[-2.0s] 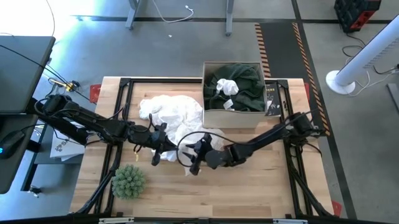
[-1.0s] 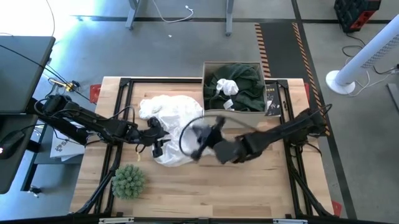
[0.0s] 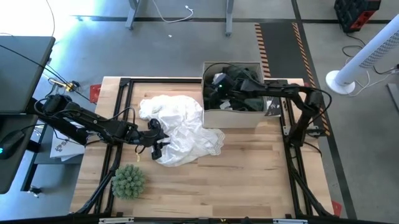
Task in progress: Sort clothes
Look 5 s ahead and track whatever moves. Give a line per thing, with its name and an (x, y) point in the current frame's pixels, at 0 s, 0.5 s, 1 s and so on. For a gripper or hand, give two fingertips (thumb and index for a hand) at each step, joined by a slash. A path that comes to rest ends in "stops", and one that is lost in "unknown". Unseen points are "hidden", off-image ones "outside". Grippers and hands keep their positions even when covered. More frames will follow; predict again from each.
large white garment: (178, 130) (178, 130) (178, 130) (179, 130) (181, 135) (194, 126) (219, 88) (244, 51) (255, 37) (246, 58) (238, 77)
small white cloth: (226, 87) (222, 84) (219, 82) stops
robot's left gripper: (169, 137)/(170, 143) (169, 137)/(170, 143) (159, 127)/(161, 133) (152, 117)/(155, 123) (154, 123)/(156, 128) stops
robot's right gripper: (219, 94)/(220, 94) (216, 83)/(221, 80) (170, 115)/(172, 109) (165, 123)/(169, 114) (173, 135)/(175, 130) (172, 138)/(173, 137) (226, 75)/(228, 74) (273, 9)/(275, 9) outside (254, 29)/(256, 28) (245, 20)/(246, 19)

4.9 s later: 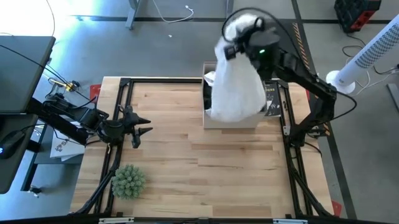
large white garment: (238, 76) (235, 81) (233, 87) (231, 88) (231, 87) (232, 89) (232, 92) (232, 94) stops
dark green garment: (236, 89) (236, 89) (236, 90) (236, 91) (236, 91) (235, 92) (235, 93) (234, 95) (234, 97) stops
robot's left gripper: (151, 122)/(153, 127) (151, 122)/(153, 128) (152, 123)/(154, 128) (153, 122)/(155, 128) (153, 124)/(155, 130) (153, 124)/(155, 130) (153, 124)/(155, 129) (153, 124)/(155, 130) (153, 123)/(155, 129) (151, 117)/(153, 122) (134, 100)/(136, 105)
robot's right gripper: (242, 32)/(243, 32) (248, 25)/(249, 24) (224, 90)/(225, 89) (220, 94)/(221, 93) (224, 89)/(228, 86) (227, 70)/(232, 68) (232, 90)/(237, 89) (235, 78)/(240, 76) (226, 94)/(231, 92) (230, 78)/(234, 76) (253, 111)/(252, 105)

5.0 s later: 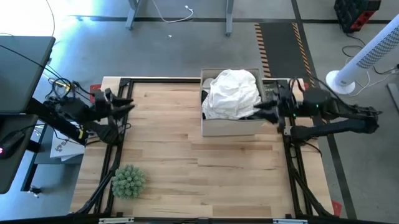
robot's left gripper: (134, 100)/(136, 105) (141, 102)/(142, 105) (150, 104)/(150, 104) (154, 101)/(154, 101) (159, 112)/(159, 112) (158, 110)/(158, 110) (157, 115)/(157, 115) (158, 116)/(158, 116) (156, 116)/(156, 116) (156, 112)/(156, 113) (155, 111)/(155, 111)
robot's right gripper: (253, 111)/(252, 105) (267, 127)/(264, 122) (265, 130)/(263, 125) (258, 141)/(256, 138) (255, 140)/(254, 137) (254, 136)/(253, 133) stops

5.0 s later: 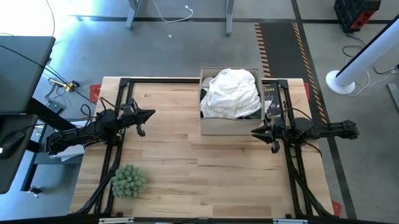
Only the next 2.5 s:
human hand: outside outside outside (3, 158)/(1, 149) (5, 155)/(5, 141) (7, 154)/(8, 134)

